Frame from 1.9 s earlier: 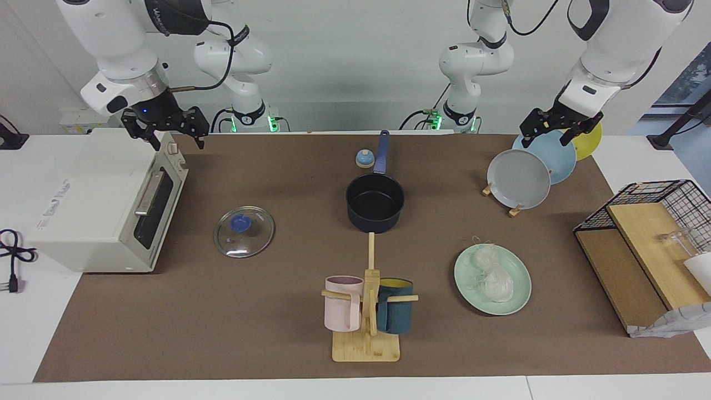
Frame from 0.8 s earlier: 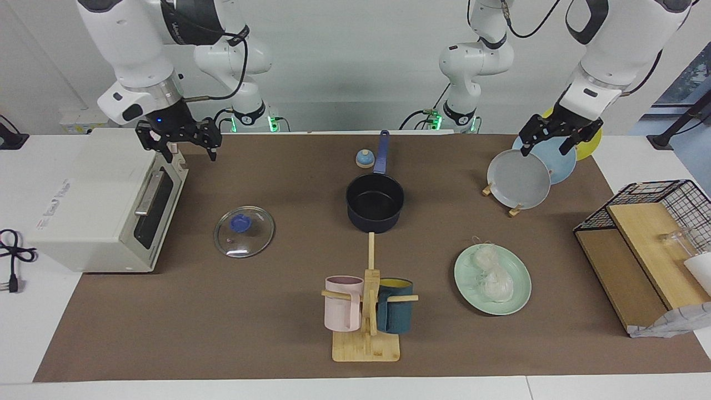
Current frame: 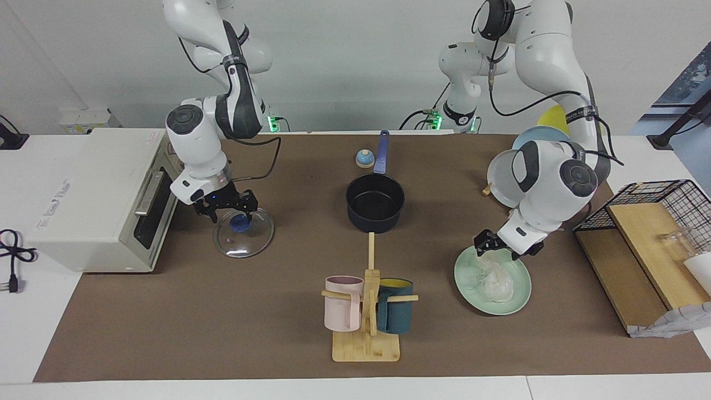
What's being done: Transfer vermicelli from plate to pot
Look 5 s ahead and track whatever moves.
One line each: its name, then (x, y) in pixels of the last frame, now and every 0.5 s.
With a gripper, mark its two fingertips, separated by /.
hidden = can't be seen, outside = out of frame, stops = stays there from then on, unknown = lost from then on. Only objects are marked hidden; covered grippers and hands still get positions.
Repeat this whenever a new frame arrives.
white vermicelli bundle: (492, 274) (492, 275) (494, 277) (498, 259) (445, 195) (382, 180) (372, 197) (376, 205) stops
glass lid with blue knob: (244, 231) (244, 231) (244, 231) (245, 231) (246, 223) (251, 202) (253, 197) (265, 194) (320, 183) (361, 181) (371, 187)
robot's left gripper: (481, 256)/(514, 259) (481, 268)/(513, 272) (485, 271)/(506, 274) (497, 260)/(505, 261) (455, 180)/(463, 181) (368, 165)/(376, 166) (368, 196)/(376, 196) (373, 202)/(390, 205) (455, 175)/(488, 178) (505, 169)/(539, 170) (518, 155)/(555, 155)
robot's right gripper: (217, 221)/(249, 219) (224, 225)/(255, 222) (226, 227)/(255, 224) (232, 228)/(253, 226) (232, 221)/(254, 218) (234, 195)/(259, 192) (239, 190)/(264, 187) (250, 187)/(275, 185) (310, 175)/(333, 175) (358, 170)/(380, 170) (361, 182)/(382, 182)

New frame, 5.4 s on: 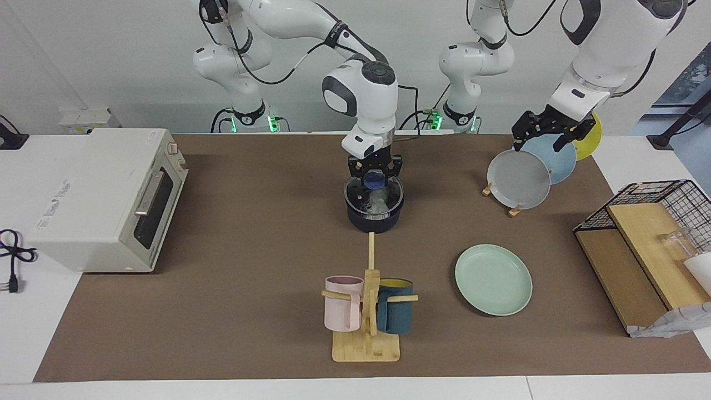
robot's right gripper: (363, 185)/(385, 185) (367, 186)/(388, 186) (366, 191)/(387, 190) (365, 192)/(388, 191) (332, 197)/(364, 199) (261, 186)/(298, 189) (197, 154)/(236, 156) (187, 153)/(226, 153) (164, 151)/(205, 150) (169, 146)/(209, 145) (158, 148)/(198, 148)

